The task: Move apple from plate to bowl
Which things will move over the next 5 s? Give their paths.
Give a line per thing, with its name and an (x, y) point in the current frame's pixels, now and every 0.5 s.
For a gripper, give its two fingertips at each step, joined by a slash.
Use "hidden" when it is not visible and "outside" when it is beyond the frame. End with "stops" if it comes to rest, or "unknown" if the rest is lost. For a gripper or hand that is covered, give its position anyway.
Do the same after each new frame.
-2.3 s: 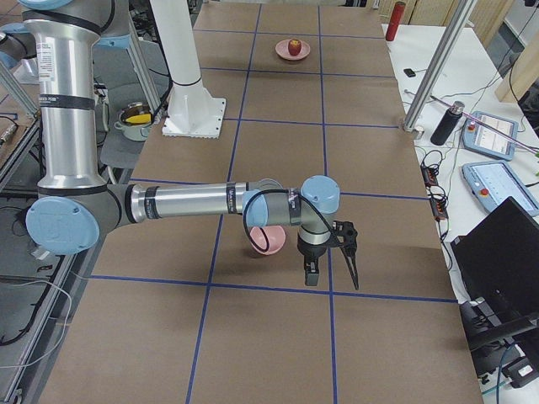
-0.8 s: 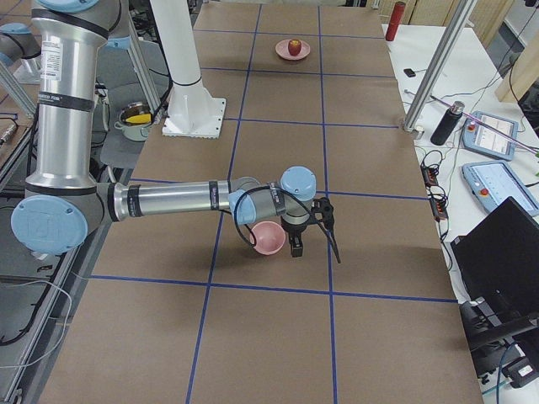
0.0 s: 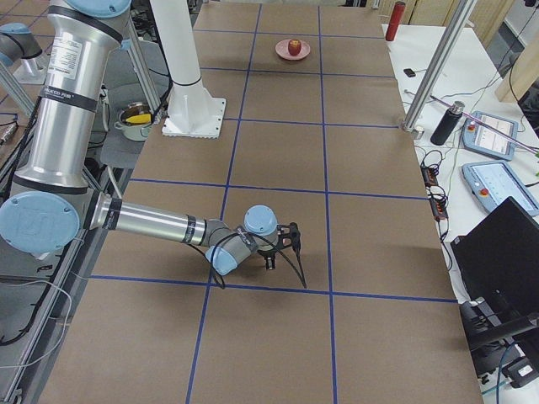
pink bowl: hidden hidden hidden hidden hidden (300, 114) (295, 114) (289, 114) stops
robot's left gripper: outside outside outside outside outside outside outside outside outside outside/(292, 2) (297, 5)/(293, 11)
robot's right gripper: (270, 249)/(272, 265) (270, 250)/(270, 251) (280, 235)/(280, 236) (305, 198)/(305, 199) (310, 155)/(309, 156) (298, 128)/(298, 128) (287, 123)/(287, 124) (288, 118)/(287, 125) (307, 105)/(304, 121) (335, 129)/(337, 148) (328, 194)/(336, 218)

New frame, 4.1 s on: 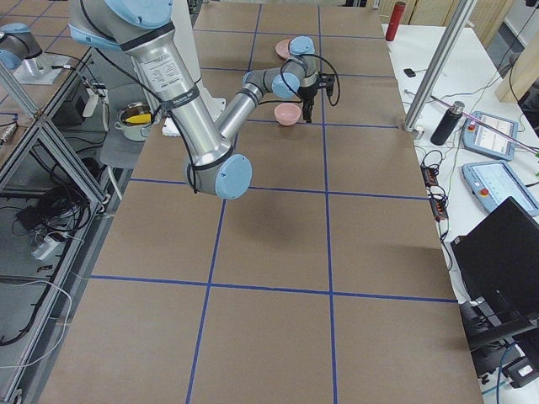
robot's left gripper: outside outside/(292, 3) (297, 6)/(293, 12) (293, 19)/(290, 27) (293, 32)/(289, 40) (295, 39)/(291, 47) (295, 45)/(291, 53) (293, 47)/(289, 55) (293, 49)/(290, 56) (293, 47)/(290, 53) (302, 53)/(300, 58)
robot's right gripper: (311, 106)/(309, 123) (337, 135)/(340, 154) (324, 203)/(333, 227) (294, 246)/(301, 274) (291, 250)/(297, 278) stops

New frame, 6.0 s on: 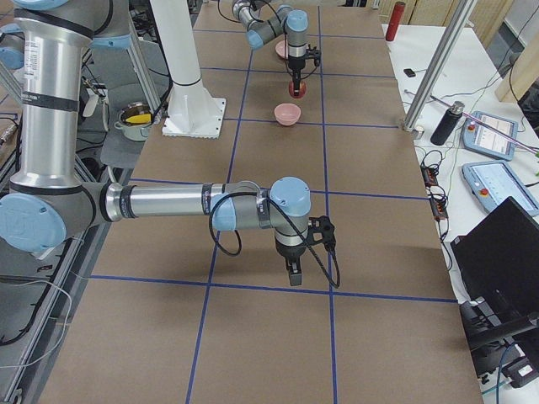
red apple: (297, 89) (289, 103) (289, 107) (288, 110) stops
robot's left gripper: (293, 89)/(293, 98) (286, 102)/(286, 112) (286, 109)/(286, 118) (286, 108)/(285, 120) (287, 100)/(286, 111) (293, 66)/(289, 76) (307, 27)/(301, 36) (299, 1)/(294, 8) outside stops

